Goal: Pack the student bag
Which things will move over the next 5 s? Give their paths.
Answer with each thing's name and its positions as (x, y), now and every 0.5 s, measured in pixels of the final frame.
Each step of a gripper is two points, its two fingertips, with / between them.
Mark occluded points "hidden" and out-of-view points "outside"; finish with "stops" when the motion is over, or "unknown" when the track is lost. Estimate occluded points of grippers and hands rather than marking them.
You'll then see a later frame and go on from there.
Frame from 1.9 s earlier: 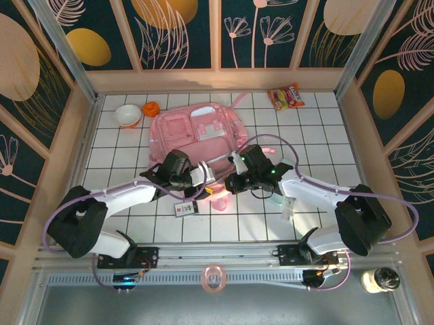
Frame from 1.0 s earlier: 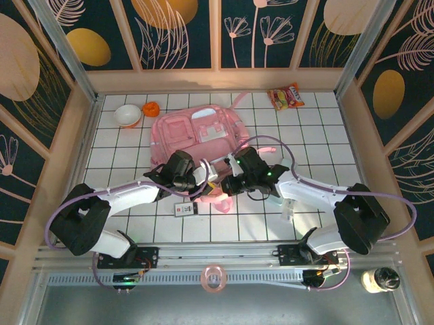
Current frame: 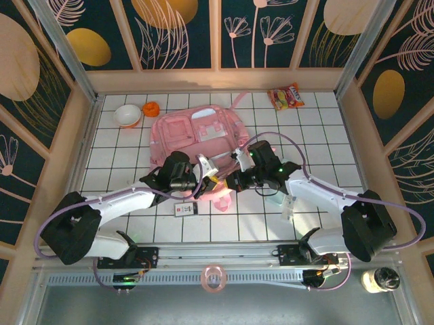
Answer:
pink backpack: (199, 151) (198, 150) (197, 150) (197, 150) (197, 152) (198, 151) (198, 153) (197, 153) (196, 153) (192, 151) (187, 151)
robot's left gripper: (217, 180)/(217, 181) (217, 181)/(217, 181) (215, 176)/(215, 176) (213, 177)/(213, 177) (213, 182)/(213, 182) (207, 163)/(215, 176) (206, 159)/(216, 177) (206, 152)/(207, 153) (206, 147)/(206, 147) (204, 147)/(204, 147) (193, 140)/(198, 147)
robot's right gripper: (225, 183)/(225, 183) (223, 185)/(223, 184) (229, 174)/(229, 174) (224, 177)/(224, 177) (219, 182)/(219, 182) (226, 182)/(227, 182) (226, 186)/(226, 186) (228, 189)/(229, 189) (224, 186)/(228, 183) (232, 177)/(232, 177) (230, 174)/(230, 174)

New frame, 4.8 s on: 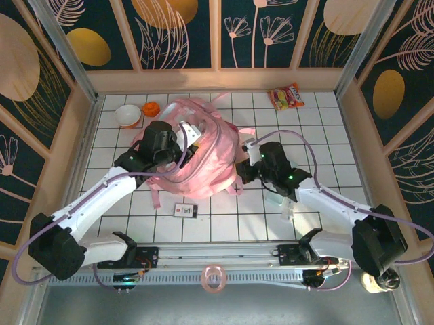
pink backpack: (189, 149) (184, 154) (179, 158) (179, 159) (179, 158) (179, 160) (180, 161) (180, 162) stops
robot's left gripper: (195, 142)/(195, 142) (201, 145)/(209, 163) (209, 179)/(212, 189) (210, 184)/(210, 185) (208, 182)/(208, 182) (209, 185)/(209, 186) (209, 190)/(209, 190) (204, 185)/(204, 185) (199, 173)/(207, 189) (214, 174)/(227, 188) (217, 179)/(217, 179)
robot's right gripper: (237, 165)/(237, 165) (223, 185)/(223, 185) (221, 184)/(221, 184) (222, 180)/(222, 180) (222, 175)/(222, 175) (218, 182)/(218, 182) (214, 189)/(214, 189) (226, 174)/(233, 168) (219, 190)/(225, 179) (239, 175)/(249, 176) (241, 182)/(251, 187)

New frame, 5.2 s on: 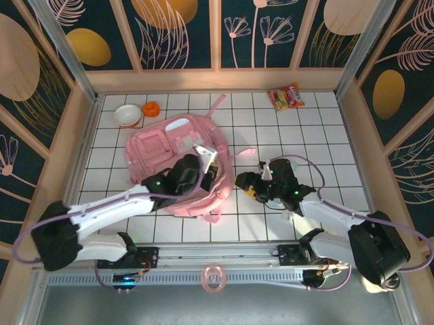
pink backpack: (180, 163) (180, 164) (177, 162) (173, 160) (172, 162) (171, 162) (175, 162) (179, 163) (183, 162) (179, 159) (179, 159)
robot's left gripper: (216, 166)/(216, 166) (216, 166)/(228, 173) (209, 169)/(227, 183) (211, 165)/(211, 166) (204, 165)/(204, 165) (202, 166)/(203, 166) (192, 163)/(208, 167) (199, 159)/(199, 159) (194, 147)/(194, 147) (201, 151)/(201, 151) (212, 149)/(212, 149)
robot's right gripper: (234, 183)/(245, 191) (232, 178)/(241, 188) (237, 179)/(247, 188) (238, 180)/(248, 189) (222, 179)/(230, 190) (209, 180)/(209, 180) (212, 177)/(213, 177) (218, 180)/(219, 180) (226, 186)/(227, 186) (225, 173)/(235, 169) (207, 198)/(213, 184)

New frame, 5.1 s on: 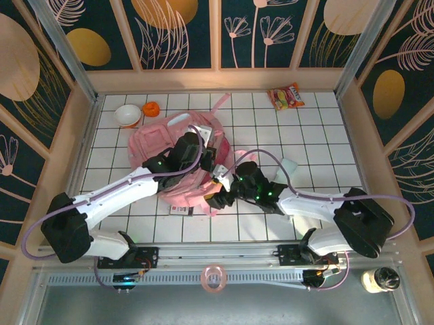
pink backpack: (179, 158) (182, 154) (183, 153) (184, 152) (184, 152) (185, 152) (185, 152) (186, 152) stops
robot's left gripper: (213, 149)/(213, 149) (206, 141)/(221, 146) (185, 164)/(199, 180) (197, 180)/(197, 180) (201, 184)/(201, 184) (205, 181)/(205, 181) (205, 180)/(205, 180) (206, 181)/(206, 181) (206, 181)/(206, 181) (206, 187)/(206, 187) (206, 186)/(206, 186)
robot's right gripper: (205, 197)/(212, 183) (206, 184)/(206, 184) (209, 178)/(209, 177) (208, 172)/(212, 164) (212, 181)/(219, 172) (212, 183)/(217, 171) (216, 176)/(219, 171) (216, 179)/(219, 173) (216, 183)/(217, 179) (223, 184)/(226, 173) (220, 188)/(222, 180)

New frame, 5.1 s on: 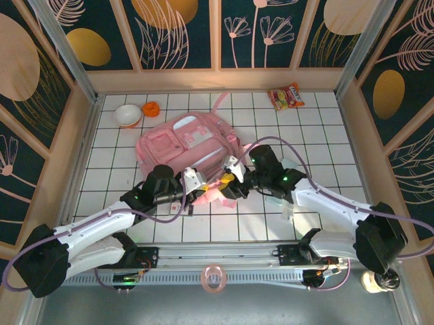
pink backpack: (188, 155) (188, 155) (187, 155) (186, 155) (184, 154) (184, 154) (184, 154) (185, 157) (187, 163) (185, 167) (185, 166)
robot's left gripper: (207, 185)/(207, 185) (207, 186)/(207, 186) (206, 181)/(206, 181) (205, 181)/(205, 181) (205, 172)/(212, 187) (209, 185)/(209, 185) (208, 183)/(208, 184) (200, 182)/(203, 188) (211, 172)/(217, 182) (206, 185)/(206, 186) (202, 170)/(206, 185)
robot's right gripper: (219, 190)/(221, 182) (214, 187)/(218, 182) (222, 174)/(222, 174) (226, 170)/(226, 169) (222, 177)/(223, 177) (222, 181)/(223, 181) (223, 180)/(223, 180) (236, 169)/(236, 169) (225, 178)/(226, 178) (239, 166)/(239, 166) (244, 153)/(251, 151)

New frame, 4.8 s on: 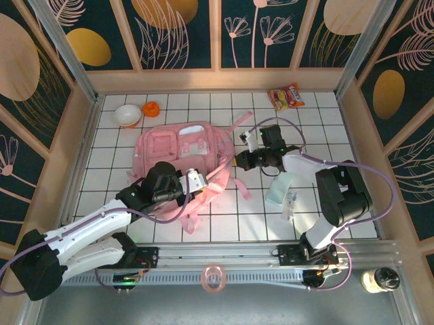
pink backpack: (182, 169) (189, 164) (189, 164) (189, 164) (189, 164) (189, 164) (189, 162) stops
robot's left gripper: (202, 183)/(203, 185) (195, 158)/(204, 182) (190, 159)/(197, 181) (185, 163)/(190, 188) (188, 170)/(188, 170) (179, 162)/(183, 181) (179, 170)/(180, 191) (180, 175)/(181, 175) (177, 169)/(177, 169) (177, 161)/(177, 161) (176, 157)/(176, 157)
robot's right gripper: (235, 161)/(236, 160) (253, 146)/(263, 142) (248, 151)/(257, 144) (243, 150)/(251, 142) (236, 155)/(243, 146) (220, 170)/(223, 158) (218, 172)/(220, 161) (227, 162)/(232, 150) (226, 155)/(230, 143) (222, 157)/(222, 148) (223, 154)/(223, 153)

